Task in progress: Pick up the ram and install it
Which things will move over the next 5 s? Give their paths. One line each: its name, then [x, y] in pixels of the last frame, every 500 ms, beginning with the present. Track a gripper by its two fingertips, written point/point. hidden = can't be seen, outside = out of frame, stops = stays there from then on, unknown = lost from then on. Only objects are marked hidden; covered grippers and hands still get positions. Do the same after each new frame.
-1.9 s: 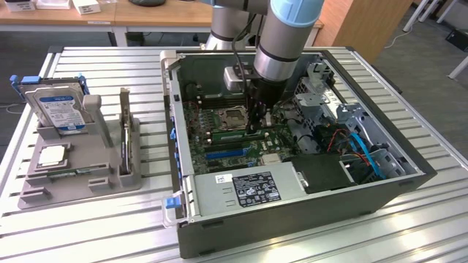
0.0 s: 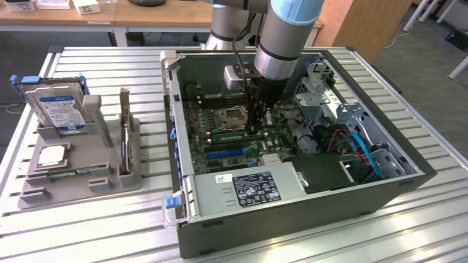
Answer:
black robot gripper: [251, 134]/[250, 131] [252, 131]/[251, 127] [253, 127]/[252, 123] [254, 123]/[254, 119] stops

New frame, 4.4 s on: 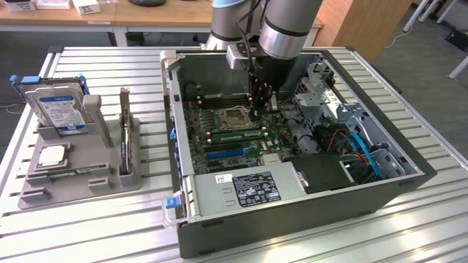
black robot gripper: [254, 121]/[254, 117] [255, 121]/[254, 117] [256, 120]/[256, 117] [259, 120]/[258, 116] [261, 120]/[261, 116] [264, 119]/[263, 116] [266, 119]/[265, 115] stops

